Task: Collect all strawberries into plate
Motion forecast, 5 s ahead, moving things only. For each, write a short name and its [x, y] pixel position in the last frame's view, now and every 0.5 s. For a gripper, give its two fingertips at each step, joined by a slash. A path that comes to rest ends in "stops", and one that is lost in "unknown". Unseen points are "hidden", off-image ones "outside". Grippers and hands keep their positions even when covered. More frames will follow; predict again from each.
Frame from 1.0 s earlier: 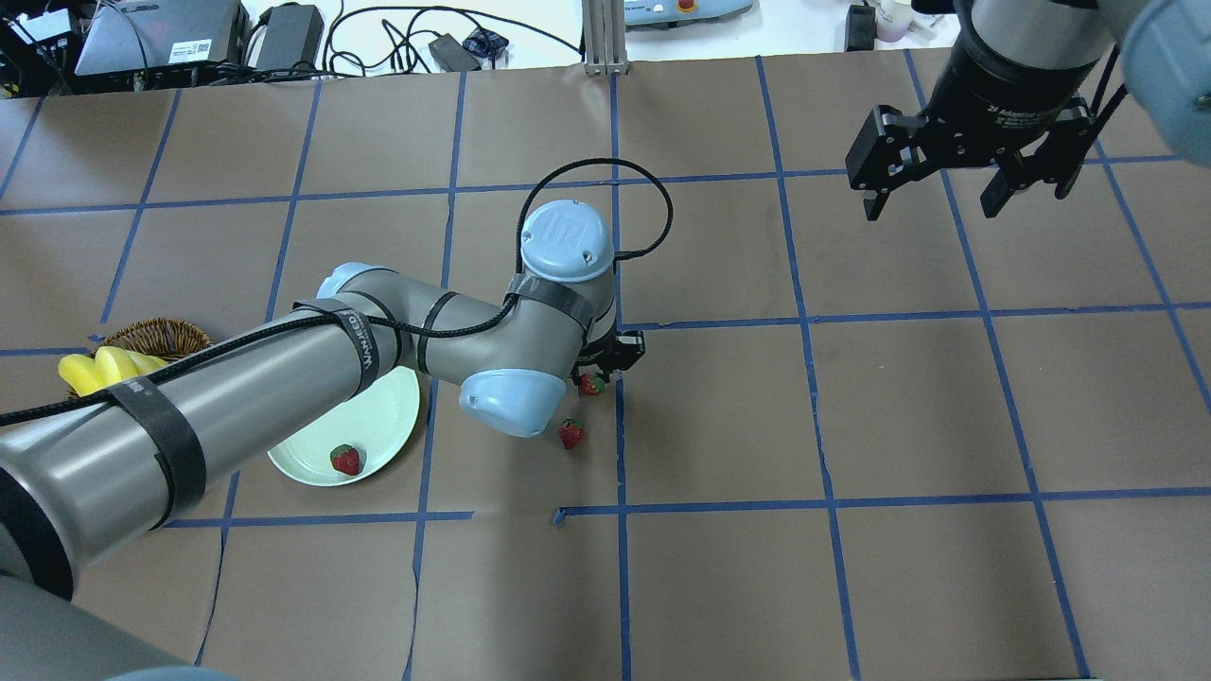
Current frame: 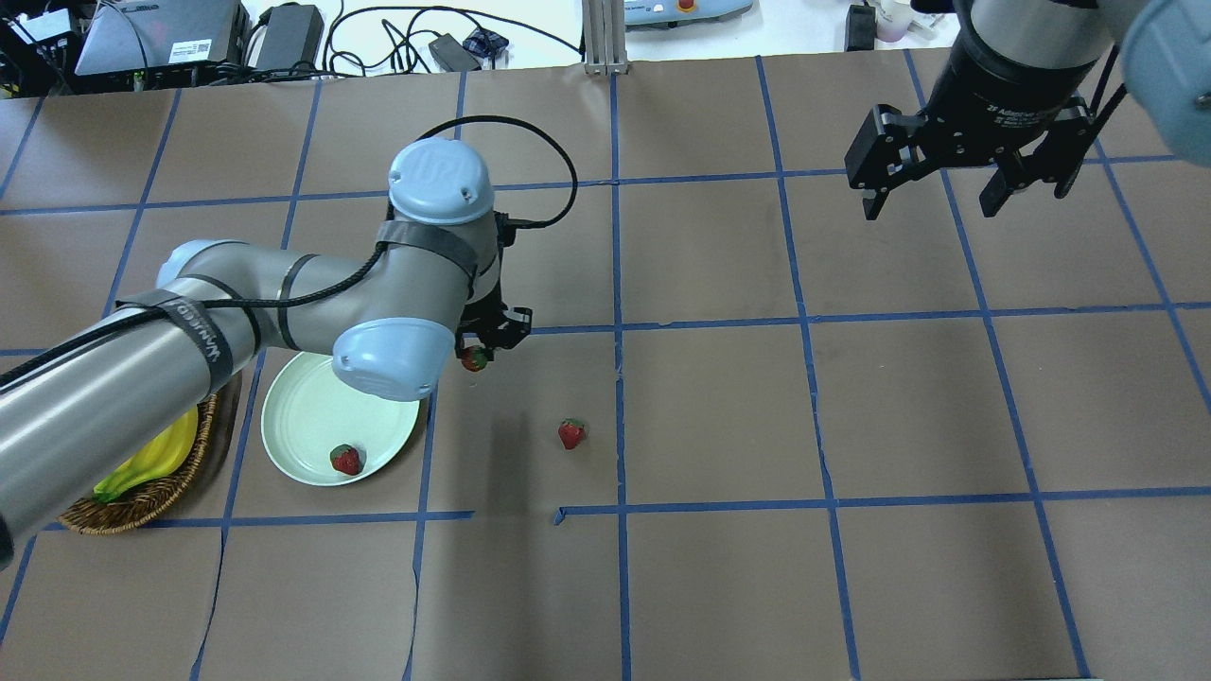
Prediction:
red strawberry: [475, 356] [371, 406] [343, 414] stops
red strawberry: [571, 433] [571, 433] [571, 433] [571, 433] [571, 433] [571, 433] [570, 433] [565, 427] [530, 409] [414, 402] [387, 404]
robot's left gripper: [462, 352]/[488, 353] [355, 402]/[380, 405] [330, 420]/[365, 423] [408, 383]/[474, 387] [523, 402]/[579, 398] [544, 417]/[594, 413] [552, 432]/[589, 429] [559, 428]/[582, 426] [506, 401]/[530, 400] [401, 403]/[426, 404] [368, 411]/[392, 413]

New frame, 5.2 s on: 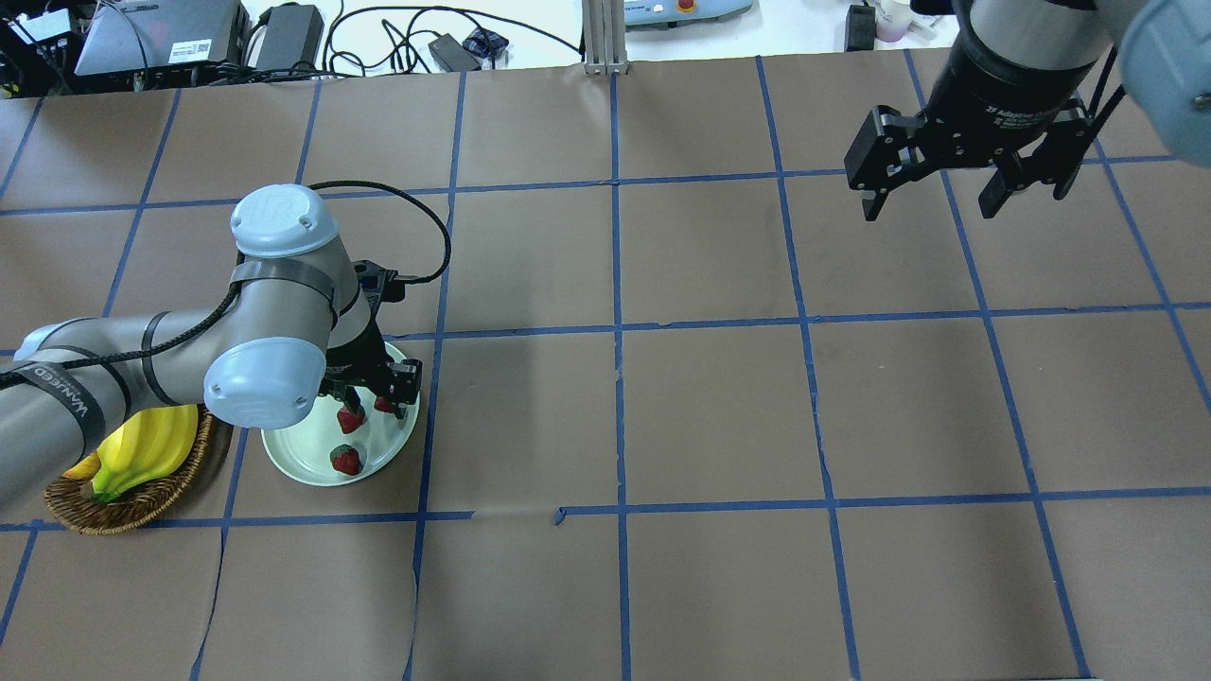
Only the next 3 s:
red strawberry: [386, 401] [369, 365] [378, 369] [385, 376] stops
robot's left gripper: [364, 408]/[394, 410] [321, 330]/[395, 336] [285, 222]/[373, 226] [272, 190]/[371, 189] [270, 197]/[371, 195] [274, 214]/[374, 213] [273, 215]/[372, 214]
robot's right gripper: [871, 212]/[978, 210] [871, 212]/[978, 211] [871, 212]/[978, 211] [870, 212]/[977, 211] [872, 206]/[980, 205] [873, 176]/[982, 173] [863, 181]/[970, 173]

